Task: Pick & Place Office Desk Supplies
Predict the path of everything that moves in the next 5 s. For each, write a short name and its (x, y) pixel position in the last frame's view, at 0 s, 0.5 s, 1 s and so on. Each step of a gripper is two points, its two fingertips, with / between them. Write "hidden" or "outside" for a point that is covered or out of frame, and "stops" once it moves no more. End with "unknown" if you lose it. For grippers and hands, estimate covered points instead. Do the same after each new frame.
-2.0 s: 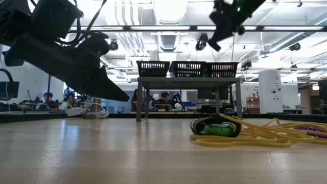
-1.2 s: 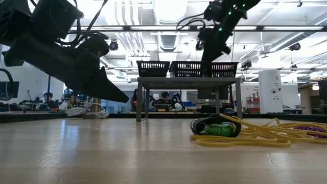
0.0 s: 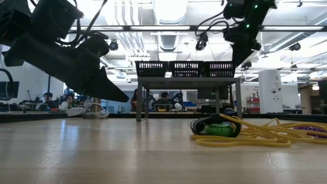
yellow rubber band: (267, 127) (267, 127) (267, 127) (267, 127) (254, 87) (238, 37) (216, 17) (199, 37) (204, 46) (208, 56) (212, 62)
robot's right gripper: (234, 66)/(236, 66) (231, 48)/(232, 51) (259, 86)/(256, 91) (262, 129)/(262, 130) (256, 115)/(256, 115) (221, 22)/(221, 22) (218, 0)/(218, 0) (189, 17)/(189, 17) (204, 28)/(204, 28) (211, 47)/(211, 47) (214, 52)/(214, 52)

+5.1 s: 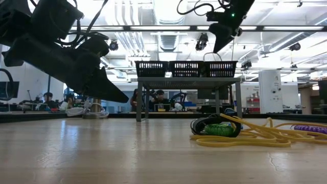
black coil keychain: (213, 123) (213, 123) (213, 123) (213, 123) (213, 123) (215, 123) (216, 122) (224, 100) (191, 80) (176, 30) (176, 33)
wide black elastic band: (217, 127) (217, 127) (217, 127) (217, 127) (217, 127) (216, 127) (216, 127) (211, 126) stops
blue coil keychain: (226, 127) (226, 127) (226, 127) (226, 127) (228, 127) (232, 127) (236, 127) stops
robot's right gripper: (215, 53)/(215, 53) (212, 50)/(215, 50) (210, 24)/(210, 28) (219, 57)/(213, 63) (228, 95)/(214, 99) (222, 122)/(210, 121) (216, 129)/(212, 129) (223, 92)/(220, 93) (183, 80)/(183, 80) (169, 16)/(170, 18) (178, 38)/(179, 38)

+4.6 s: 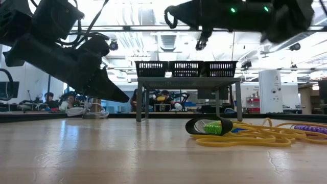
yellow rubber band: (300, 132) (300, 132) (300, 132) (300, 132) (300, 132) (300, 132) (300, 132) (300, 132) (299, 128) (257, 76) (206, 12)
black coil keychain: (172, 17) (177, 39) (183, 61) hidden hidden hidden hidden hidden hidden hidden hidden
purple coil keychain: (314, 131) (314, 131) (314, 131) (314, 131) (314, 131) (314, 131) (314, 131) (314, 131) (313, 130) (308, 131) (301, 131)
robot's right gripper: (169, 10)/(170, 12) (177, 40)/(178, 41) (177, 70)/(178, 70) (176, 64)/(180, 65) (183, 30)/(184, 34) (222, 70)/(220, 74) (279, 96)/(270, 105) (291, 128)/(282, 133) (287, 123)/(287, 123) (248, 53)/(247, 53) outside

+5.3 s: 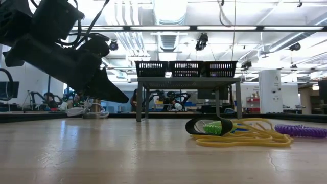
yellow rubber band: (224, 10) (217, 52) (216, 60) hidden hidden hidden hidden hidden hidden hidden hidden
wide black elastic band: (209, 126) (209, 126) (209, 126) (209, 126) (209, 126) (209, 126) (209, 126) (208, 127) (205, 126) (197, 109) (184, 70)
robot's left gripper: (126, 102)/(128, 101) (125, 102)/(128, 102) (125, 102)/(128, 102) (125, 102)/(128, 102) (125, 102)/(128, 102) (139, 84)/(139, 80) (185, 112)/(182, 110) (204, 112)/(204, 119) (195, 128)/(195, 134) (190, 117)/(190, 118) (181, 67)/(181, 67)
robot's right gripper: outside (212, 41)/(212, 41) (214, 51)/(214, 51) (211, 38)/(213, 39) (224, 56)/(223, 58) (225, 76)/(223, 78) (220, 85)/(218, 87) (229, 72)/(226, 75) (233, 73)/(229, 75) (233, 73)/(230, 76) (222, 63)/(219, 68)

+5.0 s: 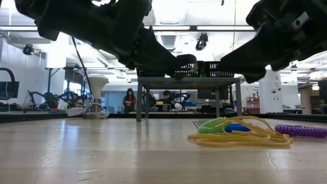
wide black elastic band: (183, 67) (176, 71) (177, 71) (191, 79) (202, 43) (206, 39) (208, 50) (210, 62) (211, 68) hidden hidden
robot's left gripper: (181, 66)/(181, 66) (176, 70)/(176, 70) (175, 70)/(176, 70) (167, 75)/(169, 70) (143, 107)/(146, 108) (138, 111)/(141, 111) stops
robot's right gripper: (221, 63)/(218, 68) (185, 64)/(186, 68) (184, 66)/(184, 68) (191, 80)/(191, 80) (203, 31)/(203, 31) (207, 35)/(207, 35) (208, 59)/(208, 59) (210, 65)/(210, 65) (209, 65)/(212, 65) (207, 39)/(211, 41) (208, 15)/(207, 22)

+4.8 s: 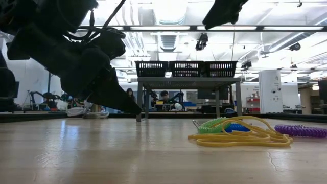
blue coil keychain: (236, 128) (236, 128) (236, 128) (236, 129) (233, 124) (214, 100) (195, 76) (186, 71) hidden hidden hidden
robot's left gripper: (138, 112)/(140, 113) (138, 112)/(140, 113) (139, 109)/(142, 110) (139, 109)/(142, 110) (137, 110)/(140, 112) (137, 110)/(141, 111) (137, 110)/(141, 111) (137, 110)/(140, 112) (136, 111)/(139, 113) (136, 112)/(139, 114) (140, 107)/(144, 107)
robot's right gripper: (204, 24)/(206, 28) (227, 21)/(220, 30) (228, 89)/(225, 89) (235, 126)/(231, 124) (233, 129)/(231, 129) (190, 44)/(190, 44) (188, 57)/(188, 57) (185, 75)/(186, 75) (186, 65)/(189, 65) (187, 31)/(188, 33) (241, 77)/(238, 78)

